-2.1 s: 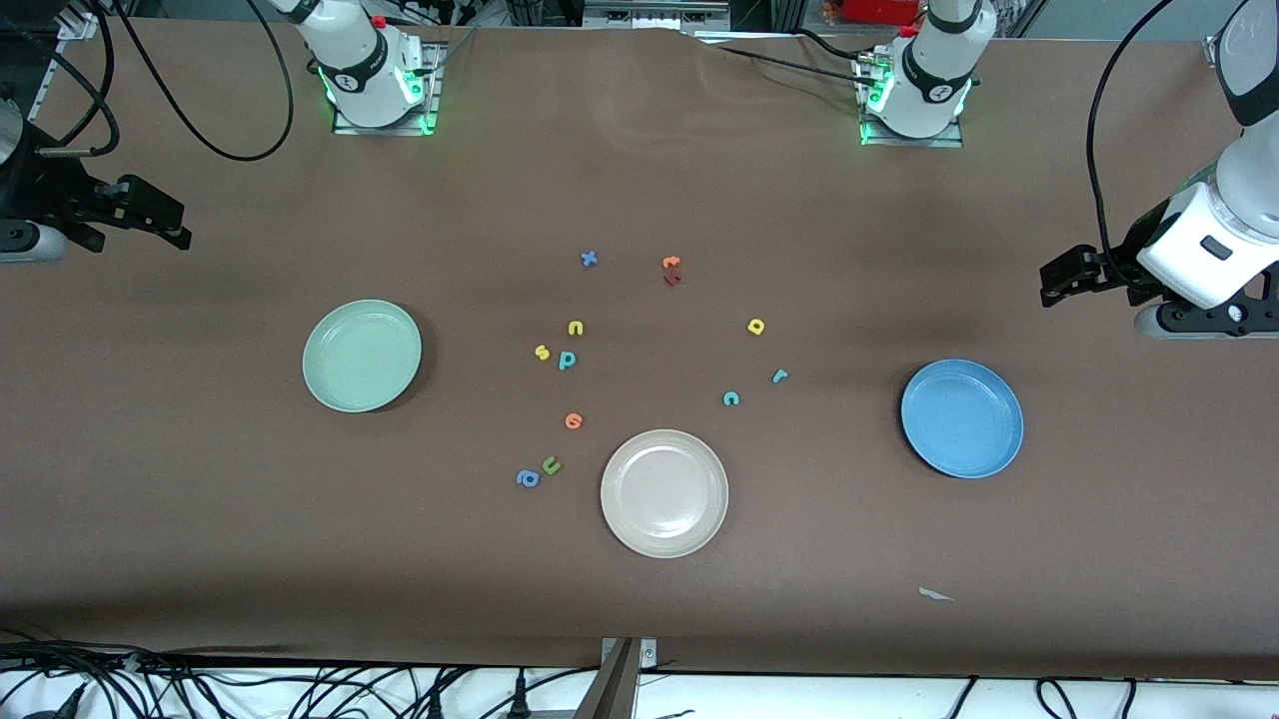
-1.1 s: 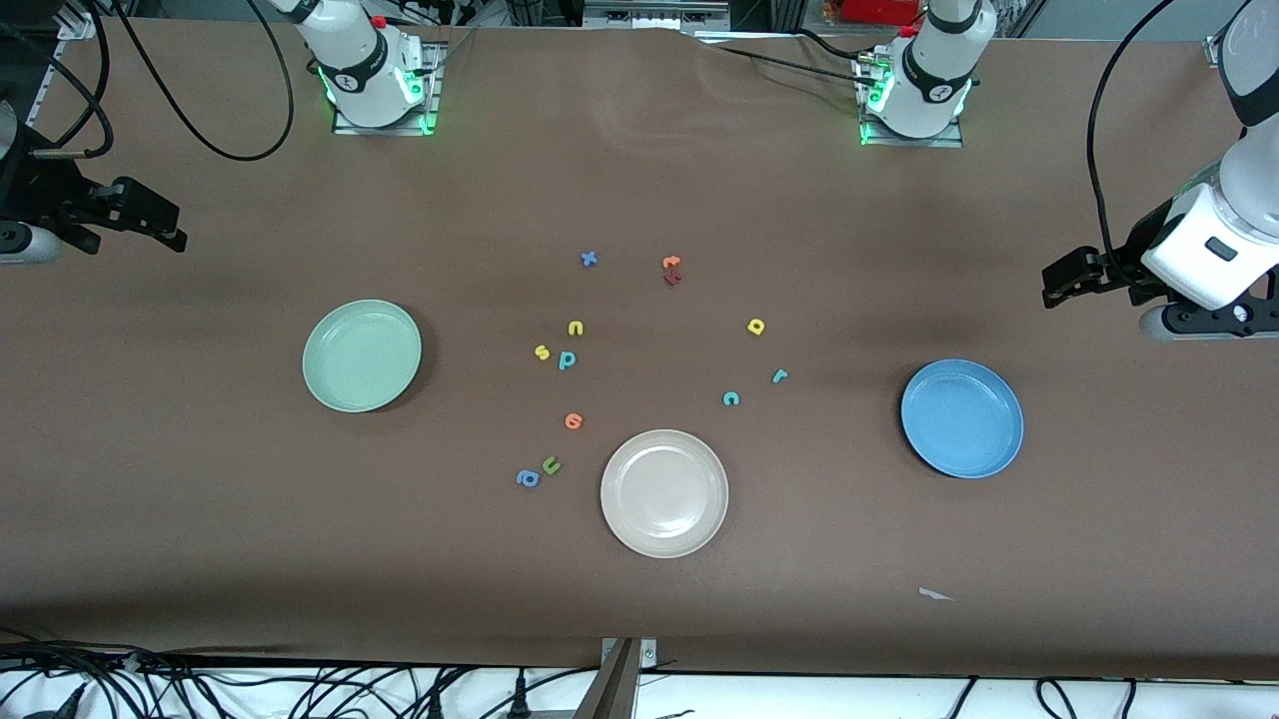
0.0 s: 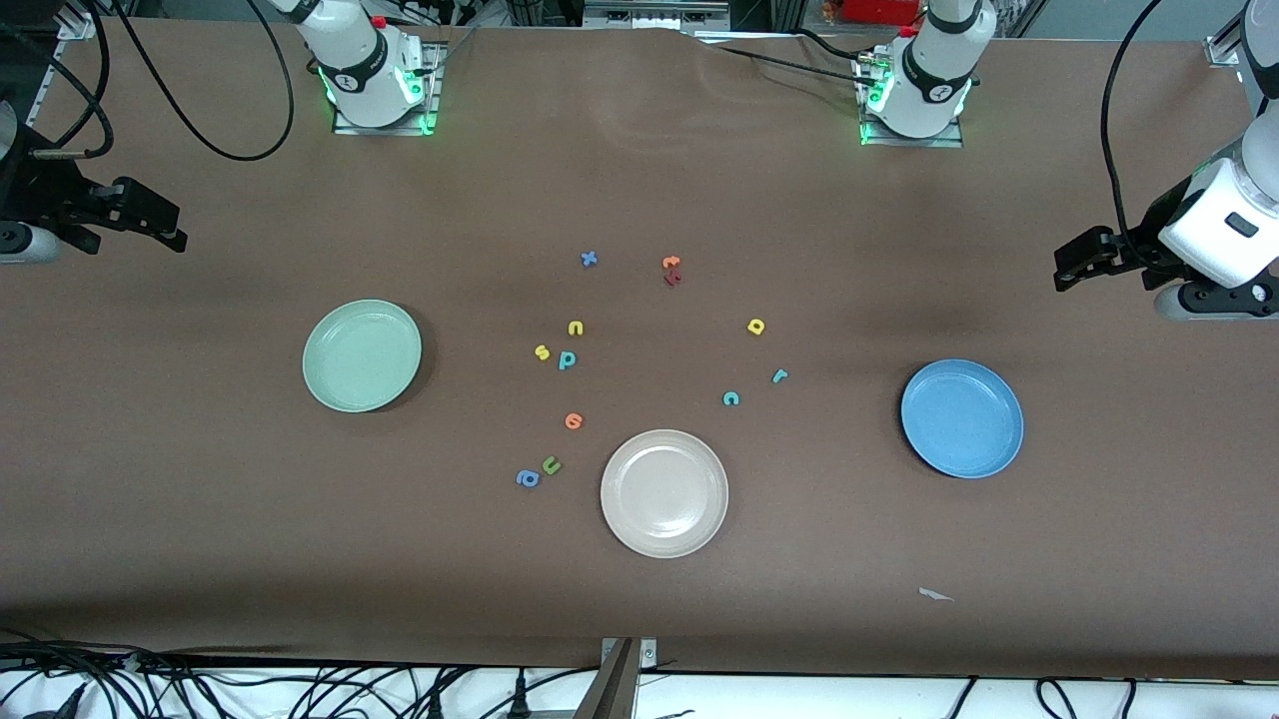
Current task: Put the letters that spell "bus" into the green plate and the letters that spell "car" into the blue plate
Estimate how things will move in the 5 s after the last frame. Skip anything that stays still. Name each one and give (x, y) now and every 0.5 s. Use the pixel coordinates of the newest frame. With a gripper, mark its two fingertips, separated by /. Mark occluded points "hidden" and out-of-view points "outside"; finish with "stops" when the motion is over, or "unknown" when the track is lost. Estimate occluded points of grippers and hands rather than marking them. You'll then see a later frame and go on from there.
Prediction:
robot's left gripper: (1059, 283)/(1141, 281) (1059, 283)/(1141, 281) (1059, 283)/(1141, 281) (1058, 284)/(1139, 282) (1057, 282)/(1138, 280) (1051, 279)/(1132, 279) (1046, 278)/(1128, 278) (1052, 278)/(1134, 278) (1046, 280)/(1126, 280) (917, 327)/(986, 328) (809, 340)/(868, 337)
robot's right gripper: (101, 247)/(181, 245) (101, 247)/(181, 245) (101, 247)/(181, 245) (101, 247)/(181, 245) (101, 247)/(181, 245) (101, 247)/(181, 245) (102, 247)/(181, 245) (113, 252)/(190, 250) (202, 284)/(273, 276) (371, 309)/(436, 310) (488, 330)/(539, 339)

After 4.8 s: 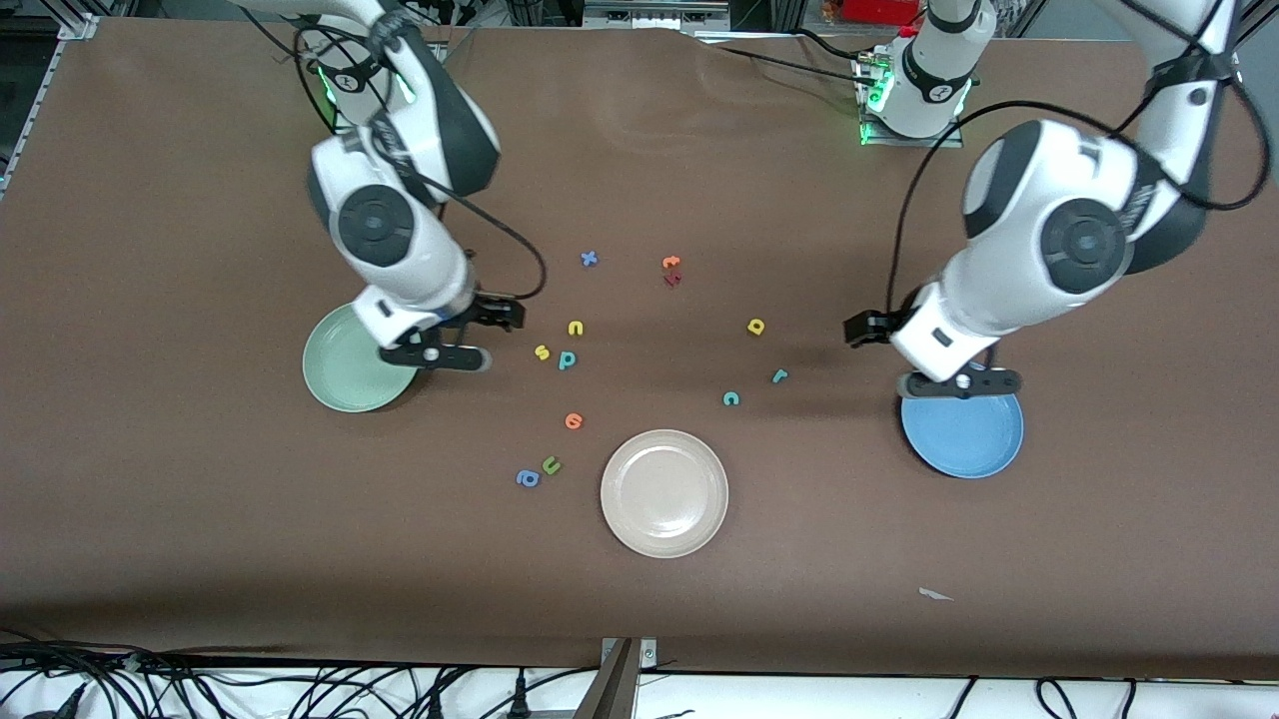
teal letter b: (566, 359) (566, 359) (566, 359) (566, 359) hidden hidden hidden hidden (378, 330) hidden (378, 330)
robot's left gripper: (855, 339)/(919, 337) (773, 337)/(828, 335) (730, 336)/(781, 333) (730, 325)/(779, 324) (731, 324)/(775, 322) (737, 324)/(767, 323) (740, 324)/(763, 324) (743, 325)/(759, 324) (747, 324)/(763, 324) (808, 361)/(826, 360) (924, 392)/(943, 393)
robot's right gripper: (445, 321)/(505, 327) (507, 342)/(549, 351) (529, 356)/(567, 363) (545, 360)/(577, 365) (551, 360)/(579, 364) (559, 362)/(574, 364) (469, 364)/(485, 365) (366, 336)/(383, 334) (360, 328)/(381, 325) (367, 328)/(413, 328) (467, 322)/(506, 337)

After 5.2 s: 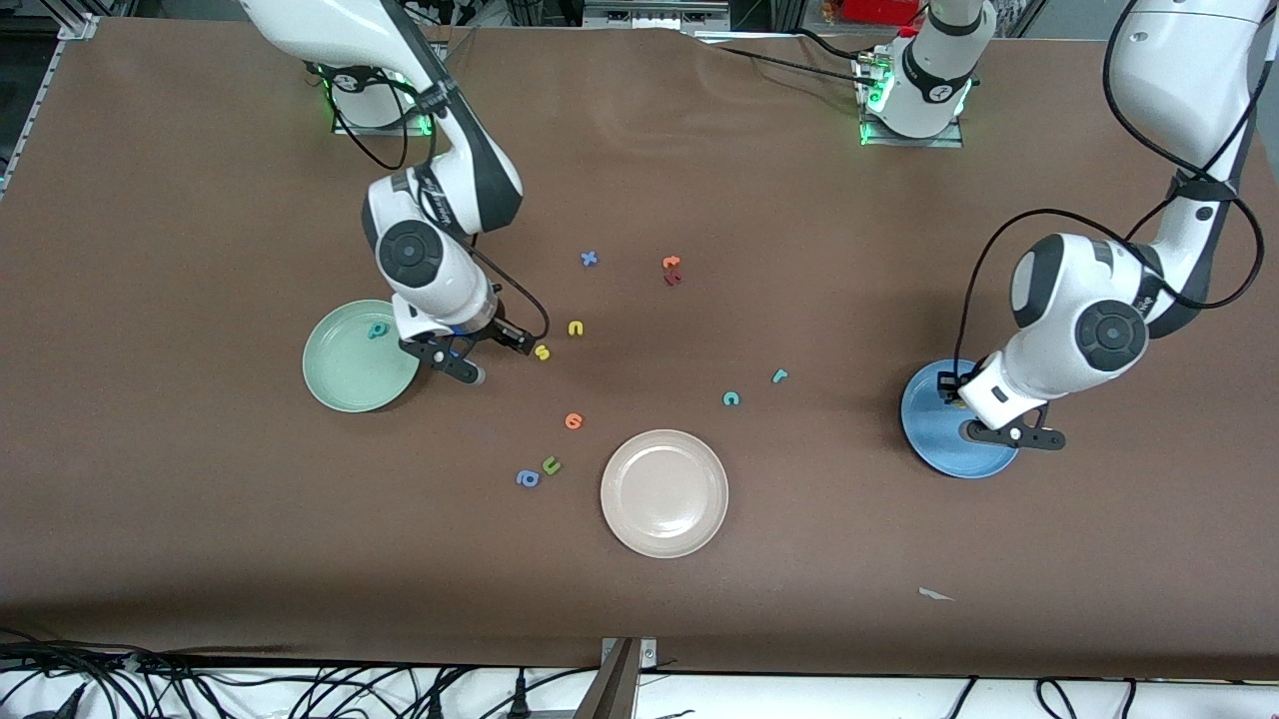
yellow letter s: (542, 352) (542, 352) (542, 352) hidden hidden hidden hidden (396, 355) stops
robot's left gripper: (950, 394)/(969, 396) (916, 397)/(965, 403) (790, 374)/(844, 373) (759, 367)/(807, 364) (753, 361)/(791, 358) (760, 362)/(791, 360) (766, 363)/(788, 361) stops
robot's right gripper: (484, 330)/(521, 349) (526, 336)/(555, 357) (529, 342)/(553, 359) (536, 348)/(549, 358) (507, 355)/(520, 363) (391, 352)/(407, 355) (367, 337)/(404, 344) (463, 324)/(511, 344) (532, 332)/(561, 345) (552, 323)/(580, 335) (557, 325)/(583, 335)

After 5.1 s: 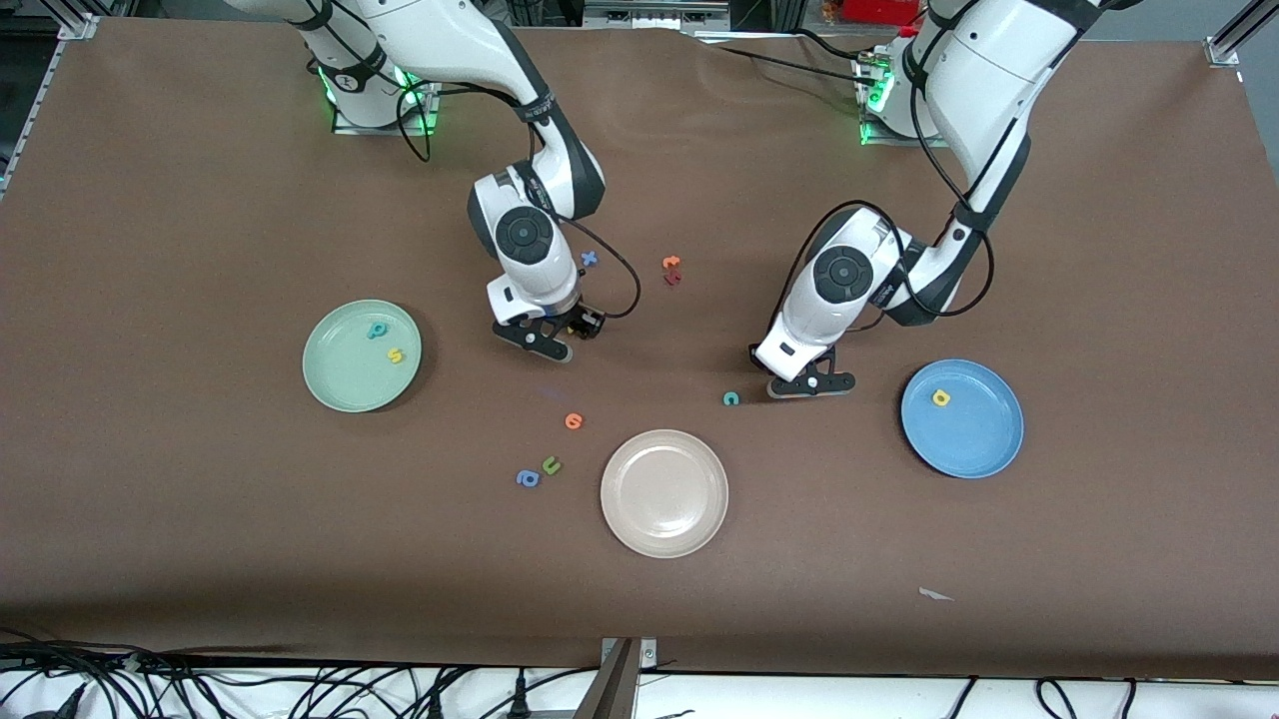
robot's left gripper: (773, 366)/(786, 365) (767, 373)/(794, 371) (766, 373)/(790, 370) (768, 377)/(787, 374) (773, 377)/(786, 375) (775, 377)/(785, 375) (778, 381)/(788, 380) (853, 409)/(864, 409) (955, 425)/(969, 426) (870, 416)/(916, 417) (735, 383)/(787, 375)
robot's right gripper: (558, 325)/(583, 335) (565, 329)/(579, 334) (496, 337)/(512, 341) (366, 333)/(382, 332) (328, 327)/(354, 326) (328, 330)/(382, 328) (305, 340)/(365, 337) (259, 306)/(326, 301) (252, 293)/(322, 291) (120, 222)/(195, 228) (115, 237)/(190, 245)

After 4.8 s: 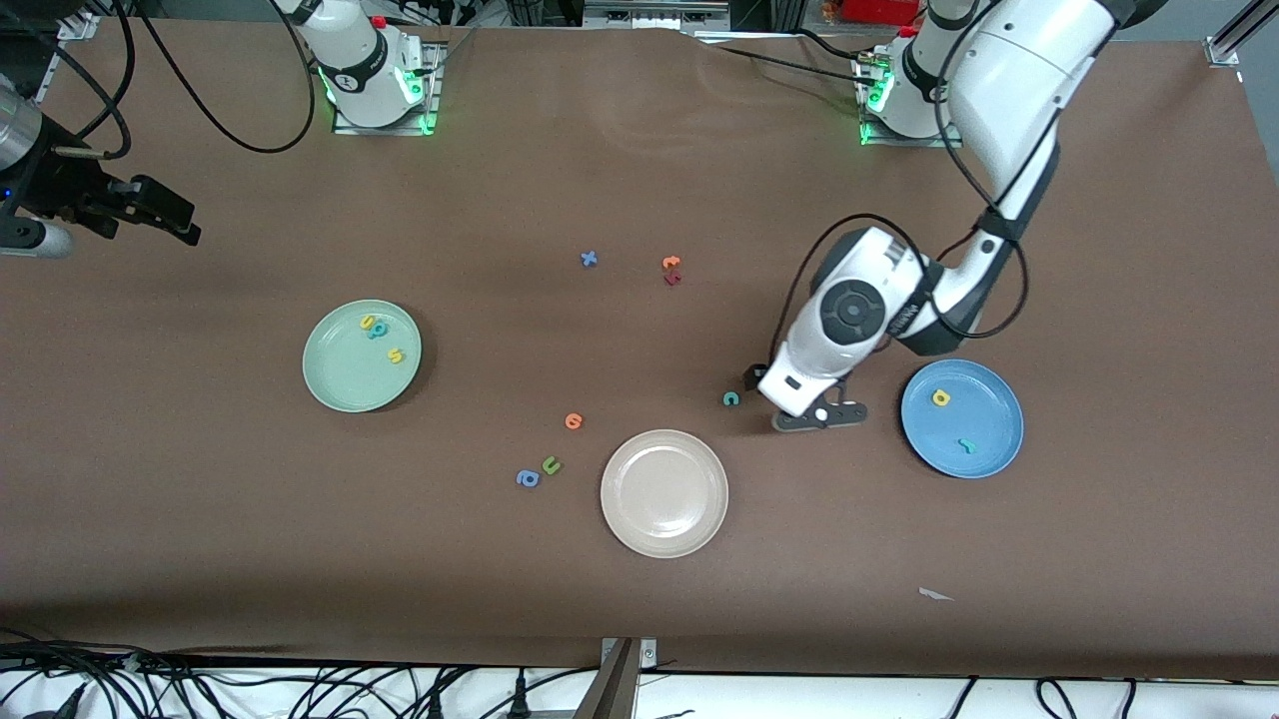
teal letter c: (731, 397) hidden hidden hidden hidden hidden hidden hidden hidden hidden (949, 447)
robot's left gripper: (765, 386)/(818, 380) (703, 378)/(752, 370) (706, 382)/(749, 374) (709, 390)/(743, 385) (713, 393)/(740, 389) (719, 394)/(737, 391) (726, 397)/(741, 395) (826, 430)/(842, 428) (935, 435)/(955, 436) (949, 427)/(1004, 430) (1014, 403)/(1076, 409)

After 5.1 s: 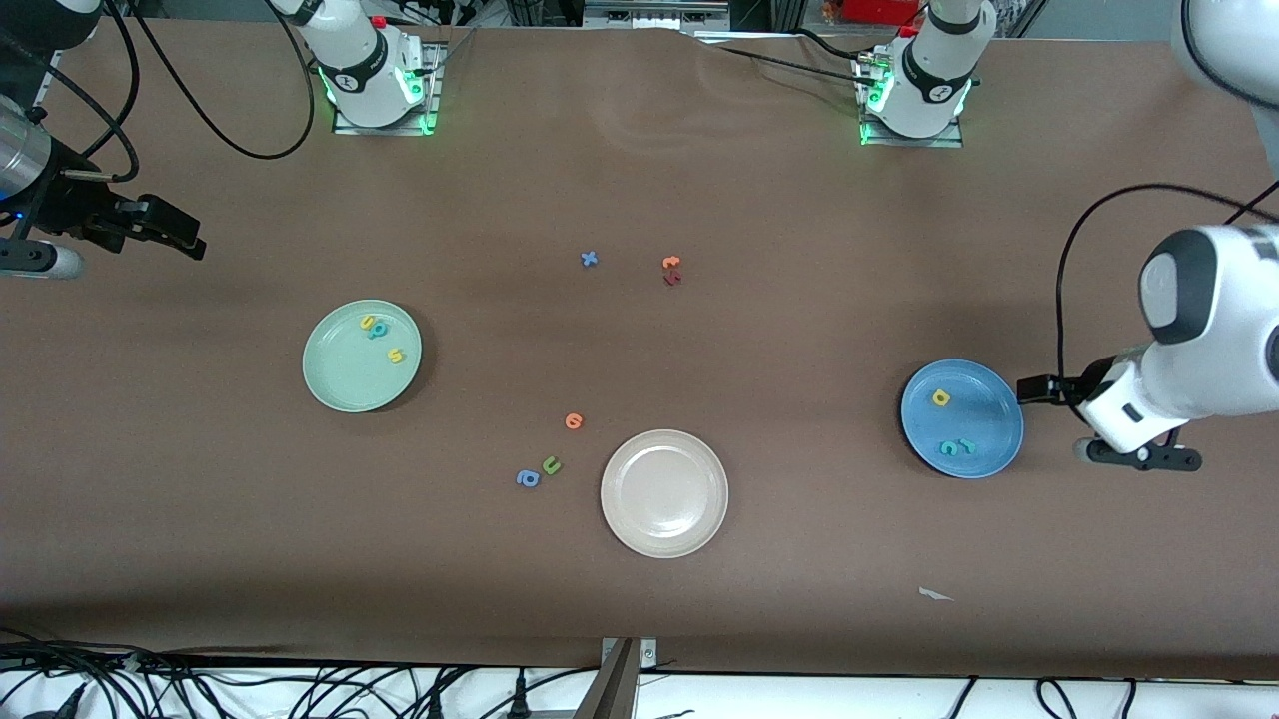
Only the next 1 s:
robot's left gripper: (1022, 393)/(1085, 398) (1046, 321)/(1119, 324) (1050, 305)/(1127, 313)

